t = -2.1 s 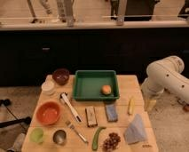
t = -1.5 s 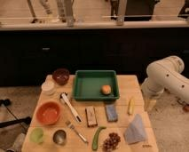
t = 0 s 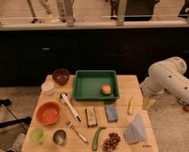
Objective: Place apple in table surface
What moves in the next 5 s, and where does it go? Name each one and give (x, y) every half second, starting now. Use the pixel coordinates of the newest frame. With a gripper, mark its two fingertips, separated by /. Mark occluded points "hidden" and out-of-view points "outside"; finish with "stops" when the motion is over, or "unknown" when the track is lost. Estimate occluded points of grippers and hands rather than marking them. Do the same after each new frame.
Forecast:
robot's right gripper: (144, 108)/(140, 87) (134, 101)/(129, 80) (122, 94)/(118, 75) (118, 94)/(115, 75) (118, 94)/(114, 75) (116, 94)/(111, 76) (111, 92)/(106, 75) (107, 91)/(102, 76) (107, 91)/(101, 77) (108, 94)/(103, 81) (109, 94)/(104, 80)

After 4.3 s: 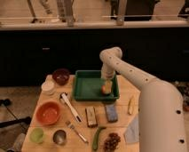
red-yellow apple: (106, 90) (106, 90) (106, 90) (106, 89) (106, 89) (108, 87) (109, 82) (113, 77) (122, 78) (129, 79) (128, 80)
robot's right gripper: (108, 93)/(102, 79) (109, 94)/(103, 81) (108, 93)/(103, 80) (107, 94)/(102, 84) (105, 91)/(104, 89) (106, 88)/(106, 88) (107, 82)/(107, 81) (112, 78)/(111, 77) (125, 78)/(124, 77) (127, 80)/(127, 79) (126, 81)/(126, 80)

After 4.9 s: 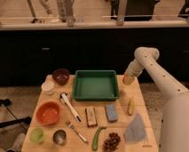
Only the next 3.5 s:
red-yellow apple: (128, 80) (128, 82) (130, 85) stops
robot's right gripper: (126, 80)/(126, 79) (127, 82)/(127, 81) (129, 85)/(129, 84) (130, 85)/(129, 84) (130, 85)/(130, 84) (130, 85)/(130, 83) (130, 89)/(129, 80) (130, 91)/(129, 77)

